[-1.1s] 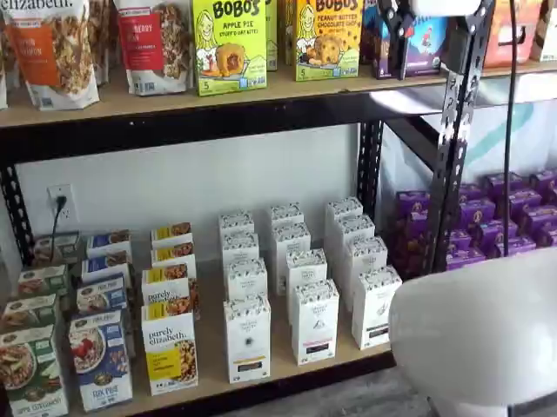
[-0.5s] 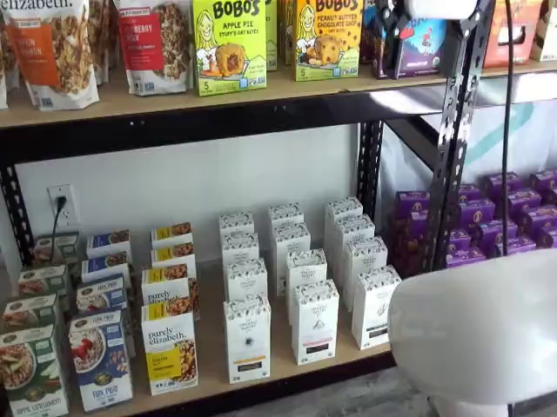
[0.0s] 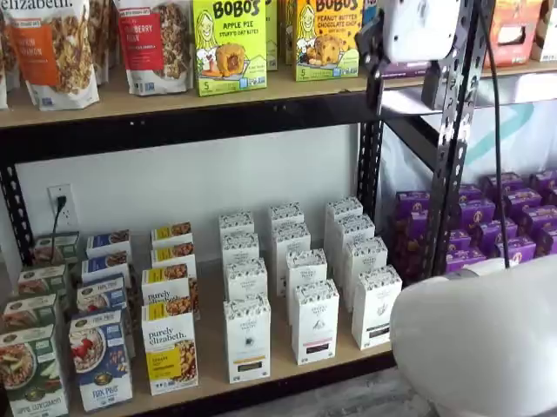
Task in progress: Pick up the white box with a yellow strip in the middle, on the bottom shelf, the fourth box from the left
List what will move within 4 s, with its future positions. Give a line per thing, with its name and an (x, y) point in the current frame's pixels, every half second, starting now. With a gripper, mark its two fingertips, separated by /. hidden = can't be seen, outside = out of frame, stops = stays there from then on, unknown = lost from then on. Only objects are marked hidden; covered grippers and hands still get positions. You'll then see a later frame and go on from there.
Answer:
gripper: (374, 109)/(425, 104) (352, 156)/(399, 151) (324, 204)/(369, 198) (302, 233)/(345, 227) (289, 249)/(329, 242) (277, 271)/(315, 264) (273, 292)/(309, 283) (265, 298)/(300, 291) (262, 299)/(296, 293)

